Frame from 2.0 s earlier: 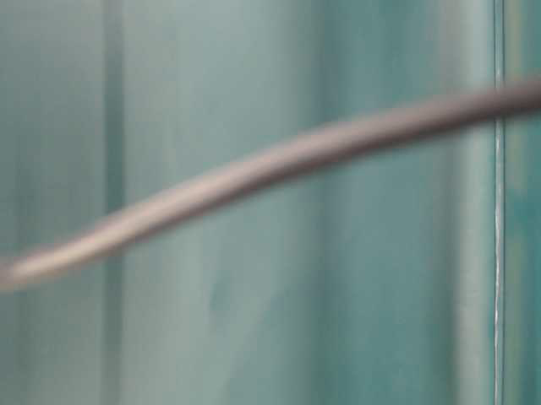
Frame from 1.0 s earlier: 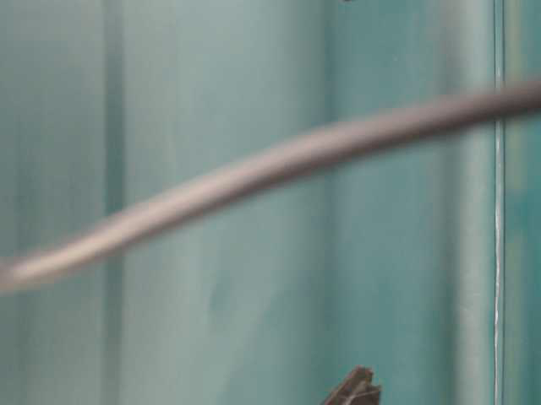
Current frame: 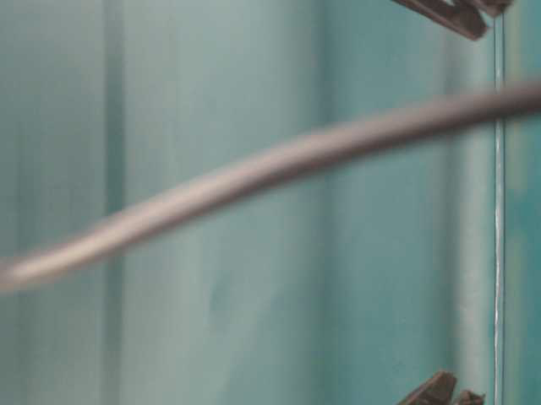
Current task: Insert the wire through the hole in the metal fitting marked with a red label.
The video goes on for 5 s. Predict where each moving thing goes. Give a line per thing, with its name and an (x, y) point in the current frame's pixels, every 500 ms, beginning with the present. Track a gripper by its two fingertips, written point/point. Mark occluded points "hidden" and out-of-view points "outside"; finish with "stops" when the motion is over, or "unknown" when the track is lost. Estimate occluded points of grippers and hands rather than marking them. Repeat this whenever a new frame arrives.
left gripper: (449, 374)/(480, 395) (458, 368)/(490, 389) (464, 364)/(496, 386) (463, 364)/(495, 385) (462, 364)/(495, 384) (462, 363)/(494, 383) stops

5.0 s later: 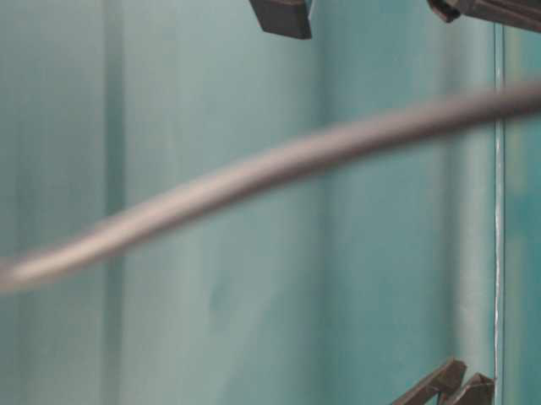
thin white wire: hidden hidden (502, 127) (516, 118) hidden hidden hidden hidden hidden hidden hidden
left gripper: (461, 362)/(492, 381) (450, 353)/(477, 368) (440, 344)/(462, 356) (451, 350)/(479, 378) (486, 368)/(500, 380) outside outside outside outside outside outside
right gripper: outside outside (498, 67)/(511, 55) (512, 49)/(527, 35) outside outside outside outside outside outside outside

